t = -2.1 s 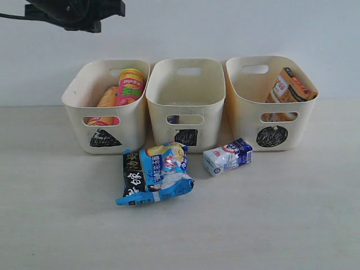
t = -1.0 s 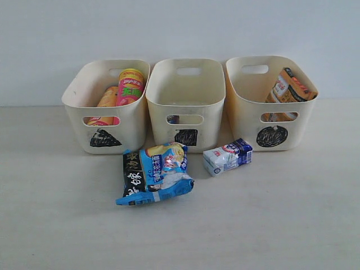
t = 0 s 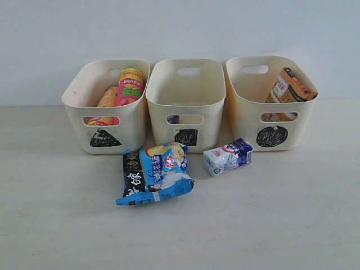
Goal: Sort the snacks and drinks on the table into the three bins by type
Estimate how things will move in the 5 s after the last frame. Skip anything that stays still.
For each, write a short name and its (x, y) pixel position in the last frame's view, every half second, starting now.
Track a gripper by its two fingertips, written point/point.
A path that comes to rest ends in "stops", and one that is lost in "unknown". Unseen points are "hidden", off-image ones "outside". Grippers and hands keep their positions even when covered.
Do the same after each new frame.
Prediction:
blue instant noodle packet: (156, 174) (156, 174) (156, 174) (156, 174) (156, 174) (156, 174) (156, 174) (152, 174) (145, 175) (144, 177) (153, 181)
robot's right gripper: outside outside outside outside outside (345, 115)/(345, 115) (207, 162)/(246, 169) (170, 159)/(204, 169) (144, 172)/(177, 180) (141, 176)/(171, 181) (157, 183)/(168, 184)

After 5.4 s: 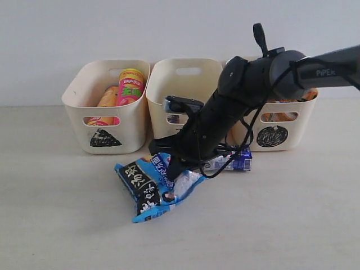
blue instant noodle packet: (160, 184) (169, 189) (177, 194) (176, 195) (181, 186) (197, 152) (222, 103) (260, 61) (277, 52) (266, 84) (262, 97)
robot's right gripper: (168, 176)/(168, 176) (166, 151)/(166, 151) (184, 162)/(198, 159) (163, 200)/(200, 198) (166, 198)/(179, 199) (189, 162)/(197, 163) (199, 116)/(208, 117) (268, 59)/(277, 62) (280, 55)/(289, 57) (265, 60)/(298, 64) (280, 44)/(281, 44)

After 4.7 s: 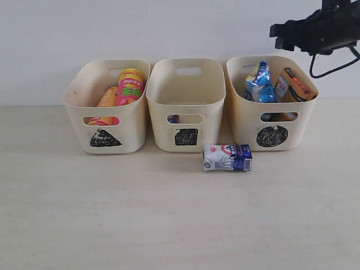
blue and white milk carton: (227, 157) (227, 157) (227, 157) (227, 157) (227, 157) (227, 156) (228, 162) (227, 90) (218, 37) (204, 48) (197, 82)
robot's right gripper: (274, 45)/(297, 49) (261, 74)/(262, 74) (236, 132)/(236, 130) (223, 166)/(230, 130) (223, 171)/(229, 136) (224, 169)/(227, 149) (232, 170)/(235, 150) (220, 116)/(230, 95) (215, 50)/(233, 35) (196, 63)/(212, 50) (191, 67)/(217, 50)

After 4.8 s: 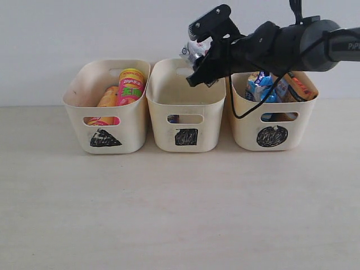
blue and white milk carton: (201, 59) (190, 118) stops
robot's right gripper: (194, 70)/(213, 57) (194, 53)/(216, 38) (233, 55)/(233, 55) (316, 34)/(316, 34) outside outside outside stops

